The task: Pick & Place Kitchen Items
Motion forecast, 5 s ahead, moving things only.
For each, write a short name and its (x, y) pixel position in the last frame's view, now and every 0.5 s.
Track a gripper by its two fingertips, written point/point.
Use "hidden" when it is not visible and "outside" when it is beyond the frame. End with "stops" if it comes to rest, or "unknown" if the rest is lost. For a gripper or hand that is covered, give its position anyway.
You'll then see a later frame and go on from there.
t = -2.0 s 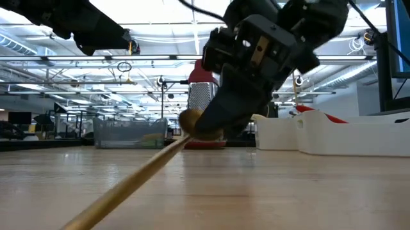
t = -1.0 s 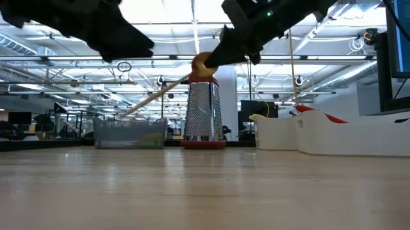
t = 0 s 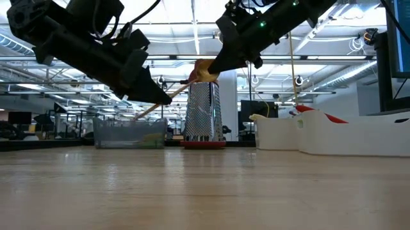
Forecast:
wooden spoon: (179, 91) (184, 95) (189, 98) (194, 89) (199, 80) (216, 82) (240, 90) (296, 54) (329, 52) (351, 90) (368, 121)
robot's left gripper: (170, 102)/(172, 101) (172, 103)/(172, 102) (173, 104)/(173, 103) (190, 77)/(190, 76) (196, 75)/(196, 74) (197, 75)/(197, 73) (195, 79)/(196, 73) (196, 79)/(196, 73) (196, 79)/(196, 73) (193, 82)/(193, 77) (194, 82)/(194, 76)
robot's right gripper: (212, 70)/(212, 70) (218, 78)/(220, 78) (233, 68)/(234, 61) (199, 53)/(197, 48) (202, 78)/(201, 70) (206, 82)/(205, 80) (231, 97)/(231, 96) (274, 62)/(274, 61) (306, 59)/(306, 58) (332, 89)/(332, 89) (337, 125)/(337, 124)

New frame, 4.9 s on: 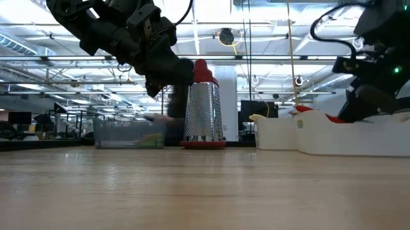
robot's left gripper: (194, 82)/(193, 77) (194, 81)/(194, 75) (194, 81)/(194, 76) (191, 64)/(191, 58) (169, 32)/(168, 27) (142, 16)/(142, 14) (104, 9)/(104, 9) (78, 8)/(78, 7) (97, 28)/(96, 27) (106, 51)/(106, 50) (106, 55)/(106, 55)
robot's right gripper: (336, 120)/(336, 119) (337, 129)/(337, 127) (325, 114)/(325, 111) (283, 61)/(284, 61) (272, 4)/(271, 10) outside outside (309, 2)/(309, 2) (329, 5)/(329, 5) (333, 11)/(333, 11) (328, 26)/(328, 26)

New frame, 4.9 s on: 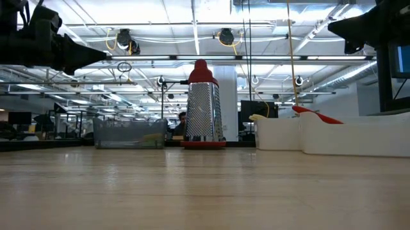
robot's right gripper: (330, 22)/(330, 22) (325, 39)/(325, 39) (326, 55)/(326, 55) stops

